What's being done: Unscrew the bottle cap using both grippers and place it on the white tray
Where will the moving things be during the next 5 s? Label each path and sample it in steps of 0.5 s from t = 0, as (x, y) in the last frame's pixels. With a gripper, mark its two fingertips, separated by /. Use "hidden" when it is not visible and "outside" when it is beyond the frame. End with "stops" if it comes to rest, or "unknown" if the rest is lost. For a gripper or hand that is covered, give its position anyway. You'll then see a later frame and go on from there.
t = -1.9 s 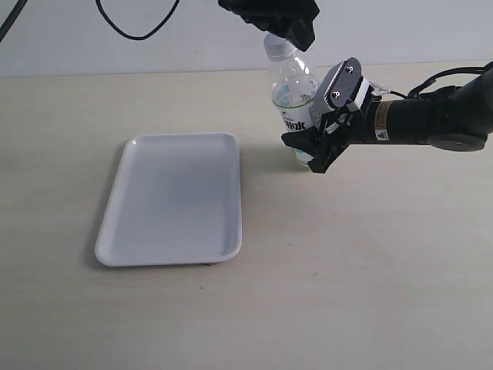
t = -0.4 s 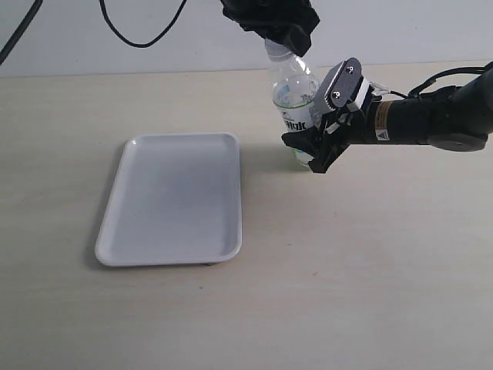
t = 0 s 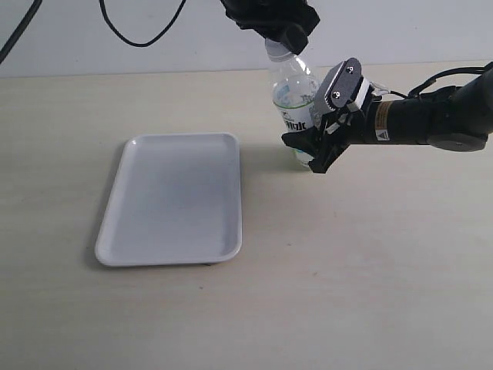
robot's left gripper: (274, 35)/(302, 51) (274, 37)/(301, 49) (265, 54)/(299, 44) (260, 62)/(292, 42) (261, 59)/(295, 43) (239, 56)/(312, 44) (240, 33)/(298, 61) (264, 24)/(309, 65) (265, 25)/(310, 65) (265, 34)/(309, 73) (266, 37)/(307, 74)

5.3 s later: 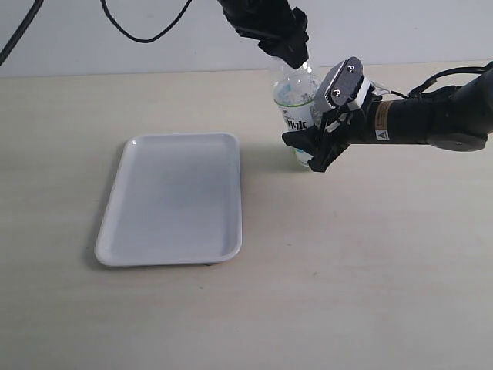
white bottle cap: (282, 42) (283, 42) (283, 41) (282, 40) (282, 40) (281, 39) (281, 38) (281, 36) (286, 28) (275, 6) (226, 40)
robot's left gripper: (273, 39)/(301, 64) (275, 33)/(304, 57) (275, 34)/(305, 57) (256, 34)/(287, 51) (263, 28)/(294, 44) (268, 35)/(295, 48) (269, 39)/(295, 46) (267, 46)/(298, 37) (270, 49)/(301, 29) (271, 17)/outside (226, 22)/(257, 22)

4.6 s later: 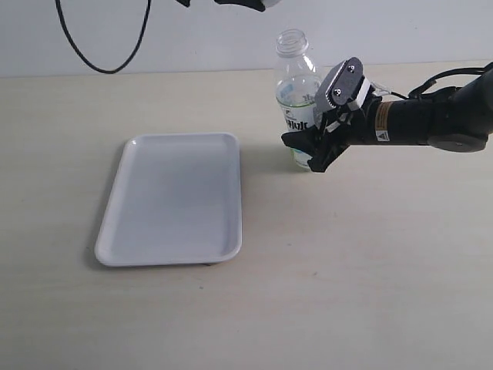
white bottle cap: (270, 1) (215, 50) (179, 162) (179, 180) stops
clear plastic bottle with lime label: (300, 103) (300, 103) (302, 101) (303, 100) (303, 100) (306, 97) (312, 93) (312, 96) (313, 98) stops
robot's left gripper: (263, 7)/outside (211, 35)/(241, 40) (166, 165)/(189, 178) (170, 172)/(191, 187) (163, 167)/(199, 192) (167, 158)/(201, 182) (188, 145)/(223, 166) (195, 133)/(230, 155) (202, 132)/(236, 154) (202, 133)/(237, 155) (206, 132)/(240, 154)
robot's right gripper: (281, 139)/(298, 111) (281, 140)/(298, 111) (282, 138)/(301, 111) (282, 137)/(301, 111) (282, 137)/(301, 111) (284, 132)/(305, 108) (284, 128)/(308, 109) (284, 130)/(309, 111) (284, 132)/(309, 112) (280, 143)/(310, 114) (290, 143)/(322, 112)

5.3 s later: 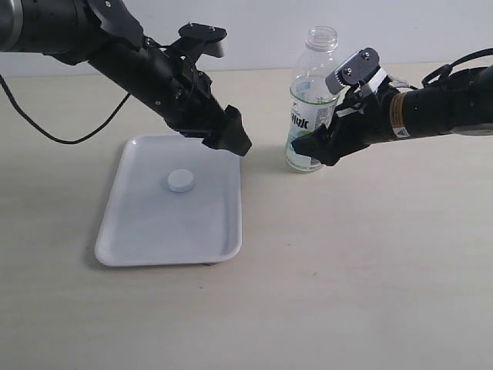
robot's left gripper: (212, 132)/(244, 151) (231, 140)/(238, 144) (234, 121)/(234, 121) outside outside outside outside outside outside outside outside
robot's right gripper: (292, 146)/(322, 115) (302, 153)/(333, 123) (334, 135)/(368, 119) (356, 95)/(356, 95) (378, 57)/(378, 56) (456, 67)/(457, 66) outside outside outside outside outside

